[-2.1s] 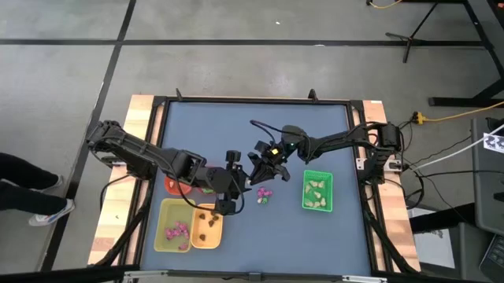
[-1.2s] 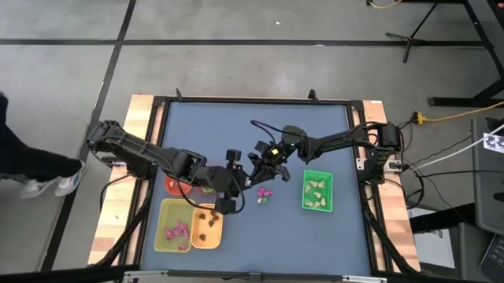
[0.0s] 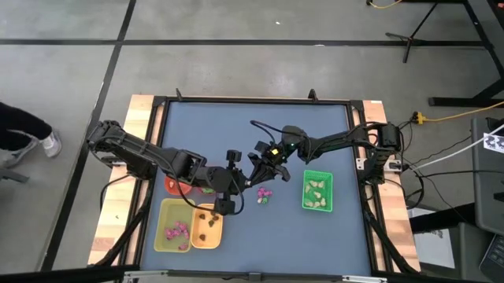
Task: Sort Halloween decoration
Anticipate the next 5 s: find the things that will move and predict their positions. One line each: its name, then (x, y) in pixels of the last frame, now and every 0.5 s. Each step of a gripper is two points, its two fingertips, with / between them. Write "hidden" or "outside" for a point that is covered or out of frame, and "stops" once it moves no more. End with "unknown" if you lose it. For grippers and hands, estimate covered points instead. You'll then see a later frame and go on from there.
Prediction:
robot's left gripper: (252, 182)/(252, 185) (251, 183)/(251, 186) (214, 186)/(214, 188) (189, 180)/(189, 183) (180, 176)/(181, 180) (184, 178)/(188, 185) (206, 187)/(209, 194) (211, 190)/(215, 196) stops
robot's right gripper: (249, 183)/(248, 182) (251, 185)/(246, 182) (252, 189)/(250, 185) (249, 184)/(249, 179) (249, 184)/(248, 179) (252, 185)/(251, 180) (263, 192)/(261, 186) (267, 204)/(263, 196) (271, 200)/(267, 192) (272, 194)/(270, 185) (273, 194)/(273, 186)

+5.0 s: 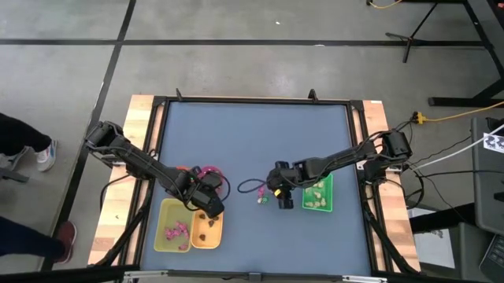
small purple decoration: hidden (268, 193) (268, 193) hidden hidden hidden hidden hidden hidden hidden (241, 192)
robot's left gripper: (214, 189)/(218, 195) (215, 189)/(218, 195) (215, 189)/(218, 195) (215, 189)/(218, 195) (215, 189)/(218, 195) (215, 189)/(218, 195) (215, 189)/(218, 195) (215, 189)/(218, 195) (215, 189)/(219, 195) (233, 192)/(236, 199) (236, 192)/(238, 199)
robot's right gripper: (273, 194)/(273, 186) (273, 194)/(273, 187) (273, 191)/(273, 190) (272, 192)/(272, 189) (272, 195)/(269, 187) (270, 198)/(267, 192) (270, 196)/(268, 191) (271, 195)/(270, 192) (269, 194)/(268, 193) (256, 194)/(255, 193) (244, 192)/(243, 191)

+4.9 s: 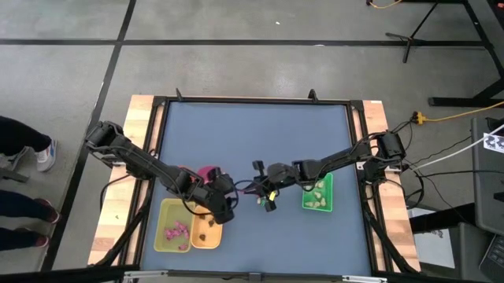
small purple decoration: (242, 192) (239, 193) (239, 192) (239, 190) (238, 191) (237, 193) hidden hidden hidden (180, 229) (180, 229)
robot's left gripper: (236, 192)/(238, 200) (237, 188)/(239, 196) (237, 189)/(239, 195) (238, 191)/(238, 193) (238, 192)/(238, 192) (237, 195)/(237, 195) (223, 224)/(223, 225) (188, 242)/(188, 242) (179, 231)/(180, 232) (183, 224)/(187, 229) (185, 222)/(189, 227)
robot's right gripper: (244, 192)/(244, 191) (242, 192)/(242, 190) (242, 191)/(242, 190) (242, 191)/(242, 190) (242, 191)/(242, 190) (243, 194)/(242, 188) (250, 197)/(247, 188) (250, 197)/(248, 188) (250, 196)/(248, 187) (256, 191)/(255, 183) (262, 191)/(262, 183)

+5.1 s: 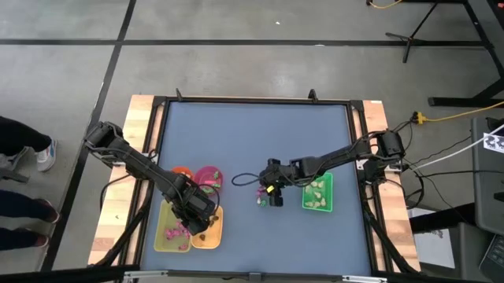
small purple decoration: (261, 190) (261, 190) (261, 190) (260, 191) (259, 192) (258, 192) (257, 192) (253, 192) (246, 194) (243, 197) (242, 200)
robot's left gripper: (185, 222)/(189, 227) (185, 222)/(189, 227) (185, 222)/(189, 227) (186, 222)/(189, 227) (186, 222)/(190, 227) (187, 222)/(190, 226) (191, 217)/(194, 222) (205, 215)/(208, 220) (219, 215)/(222, 219) (235, 199)/(237, 205) (240, 201)/(241, 207)
robot's right gripper: (262, 191)/(262, 183) (262, 191)/(262, 183) (262, 192)/(262, 184) (261, 191)/(262, 183) (259, 193)/(260, 185) (260, 193)/(260, 187) (258, 192)/(258, 191) (251, 192)/(251, 191) (242, 192)/(242, 191) (243, 204)/(243, 202) (243, 204)/(243, 203)

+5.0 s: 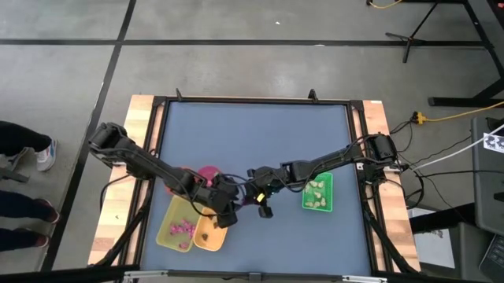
small purple decoration: (242, 200) (240, 202) (240, 202) (240, 202) (240, 202) (229, 213) hidden hidden (179, 228) stops
robot's left gripper: (240, 201)/(241, 207) (241, 202)/(242, 208) (241, 203)/(242, 207) (241, 204)/(241, 205) (241, 204)/(241, 205) (230, 219)/(230, 220) (194, 237)/(194, 238) (180, 225)/(182, 228) (182, 221)/(185, 226) stops
robot's right gripper: (243, 204)/(243, 203) (242, 206)/(242, 205) (242, 206)/(242, 205) (242, 206)/(242, 205) (243, 208)/(241, 204) (246, 209)/(244, 202) (249, 209)/(247, 202) (257, 209)/(255, 202) (267, 205)/(264, 198) stops

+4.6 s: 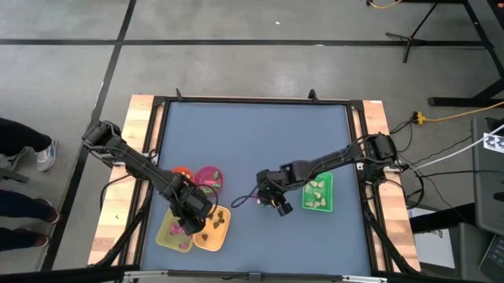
robot's left gripper: (183, 220)/(186, 225) (184, 220)/(187, 225) (184, 220)/(187, 225) (185, 221)/(188, 226) (191, 224)/(194, 229) (201, 220)/(203, 225) (216, 206)/(218, 212) (223, 196)/(226, 202) (225, 190)/(228, 196) stops
robot's right gripper: (267, 204)/(263, 198) (267, 205)/(263, 199) (266, 204)/(264, 200) (263, 201)/(262, 200) (237, 198)/(237, 196) (220, 182)/(219, 181) (215, 182)/(214, 181) (216, 186)/(214, 179) (218, 187)/(214, 176) (231, 185)/(227, 174) (258, 201)/(255, 191)

